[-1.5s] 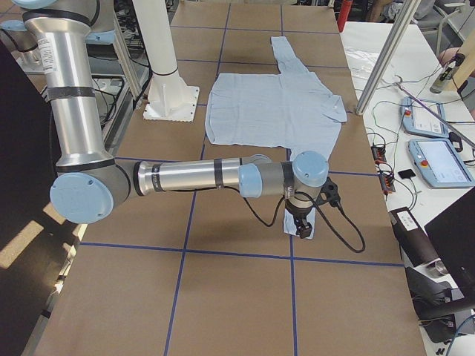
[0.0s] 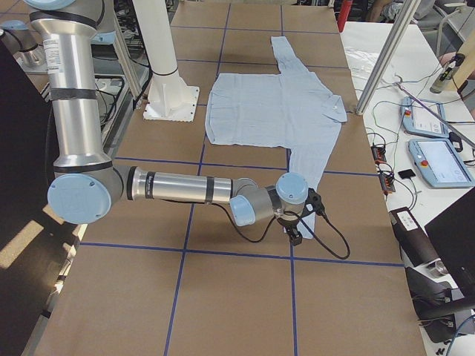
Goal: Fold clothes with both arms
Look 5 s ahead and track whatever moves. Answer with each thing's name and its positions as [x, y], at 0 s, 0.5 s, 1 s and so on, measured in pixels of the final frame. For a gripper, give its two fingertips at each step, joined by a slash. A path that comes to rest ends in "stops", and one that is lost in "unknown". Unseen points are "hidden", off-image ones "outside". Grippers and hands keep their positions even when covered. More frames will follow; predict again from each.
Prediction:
light blue shirt: [279, 119] [279, 119] [279, 119] [279, 119] [279, 119] [279, 119] [279, 119] [279, 117] [278, 114] [277, 112] [276, 109]
robot's right gripper: [281, 217]/[292, 239] [300, 213]/[308, 233] [309, 219]/[317, 235] [307, 227]/[315, 240] [307, 232]/[313, 243] [310, 235]/[312, 237] [313, 231]/[313, 231] [313, 207]/[313, 207] [300, 158]/[300, 158] [296, 106]/[296, 106] [301, 73]/[301, 73]

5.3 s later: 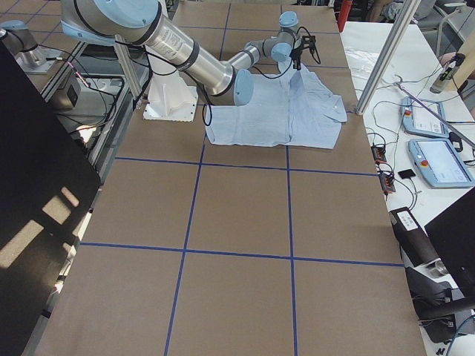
robot's left gripper: outside outside [273, 3]/[272, 7] [272, 14]/[272, 18] [269, 23]/[270, 27] [272, 28]/[273, 32] [271, 32]/[272, 35] [271, 35]/[272, 38] [271, 37]/[272, 39] [271, 39]/[271, 39] [283, 39]/[283, 39]
robot's right gripper: [299, 70]/[299, 70] [293, 72]/[293, 72] [291, 57]/[289, 66] [290, 54]/[288, 68] [289, 63]/[287, 77] [287, 70]/[285, 84] [286, 72]/[284, 86] [285, 74]/[283, 89] [282, 78]/[281, 93] [282, 79]/[280, 94] [283, 84]/[282, 99]

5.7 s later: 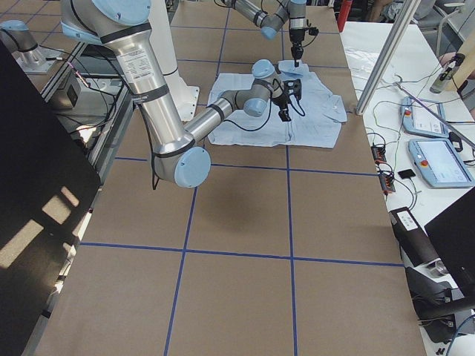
robot's left gripper: [296, 67]/[296, 67] [293, 93]/[293, 93] [289, 106]/[289, 106] [285, 106]/[288, 107] [276, 93]/[280, 93] [270, 77]/[273, 77] stops
robot's right gripper: [290, 104]/[289, 120] [288, 114]/[287, 131] [288, 126]/[288, 143] [287, 131]/[286, 148] [270, 128]/[267, 145] [238, 125]/[233, 141] [221, 129]/[213, 143] [219, 132]/[211, 144] [218, 134]/[210, 146] stops

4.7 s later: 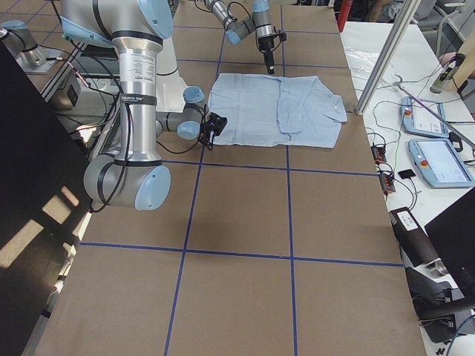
robot's left gripper: [270, 75]/[272, 75] [270, 75]/[272, 75] [270, 75]/[272, 75] [270, 74]/[272, 75] [259, 67]/[261, 68] [242, 68]/[245, 72] [229, 71]/[232, 76] [222, 73]/[226, 78] [221, 73]/[225, 78] [222, 76]/[222, 77] [220, 73]/[220, 73]
robot's right gripper: [216, 135]/[210, 145] [215, 138]/[212, 143] [214, 141]/[214, 141] [213, 139]/[213, 139] [213, 136]/[213, 136] [213, 136]/[213, 136] [213, 136]/[213, 136] [212, 136]/[212, 136] [212, 136]/[212, 136] [212, 135]/[212, 135] [214, 130]/[214, 130]

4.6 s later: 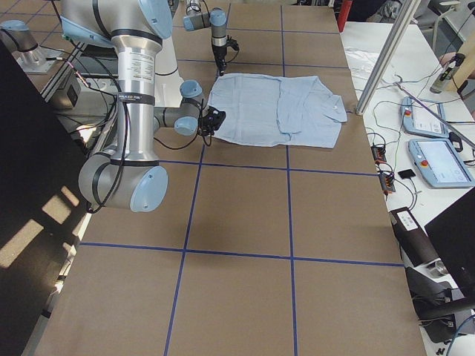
light blue shirt: [274, 111] [275, 110] [282, 110] [289, 111] [295, 111] [301, 111] [306, 111] stops
robot's left gripper: [222, 76]/[222, 76] [220, 73]/[220, 73] [240, 64]/[240, 64] [263, 56]/[263, 56] [284, 54]/[284, 54] [302, 57]/[302, 57] [313, 63]/[313, 63] [316, 67]/[316, 67] [316, 70]/[316, 70] stops
robot's right gripper: [212, 134]/[212, 134] [215, 129]/[215, 129] [227, 123]/[227, 123] [246, 111]/[246, 111] [268, 106]/[268, 106] [291, 115]/[291, 115] [310, 123]/[310, 123] [318, 131]/[318, 131] [322, 133]/[322, 133] [326, 137]/[326, 137] [324, 140]/[324, 140]

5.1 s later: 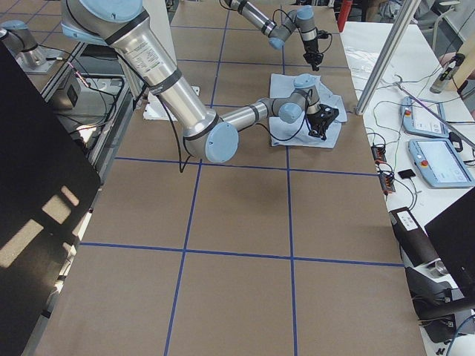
light blue shirt: [306, 112] [306, 112] [306, 112] [306, 112] [306, 112] [306, 112] [305, 112] [288, 118] [265, 126] [255, 127] [244, 128]
robot's left gripper: [314, 71]/[317, 71] [316, 68]/[319, 68] [315, 66]/[318, 67] [314, 66]/[317, 66] [312, 65]/[315, 65] [312, 65]/[314, 65] [312, 65]/[314, 65] [309, 62]/[312, 62] [302, 59]/[305, 59] [291, 60]/[294, 60] [272, 64]/[275, 63]
robot's right gripper: [324, 140]/[324, 140] [325, 134]/[319, 140] [307, 134]/[300, 144] [282, 135]/[273, 145] [277, 135]/[270, 145] [276, 138]/[271, 144] [273, 139]/[273, 139] [245, 137]/[245, 138] [199, 128]/[199, 128] [178, 122]/[175, 126] [208, 110]/[197, 122]

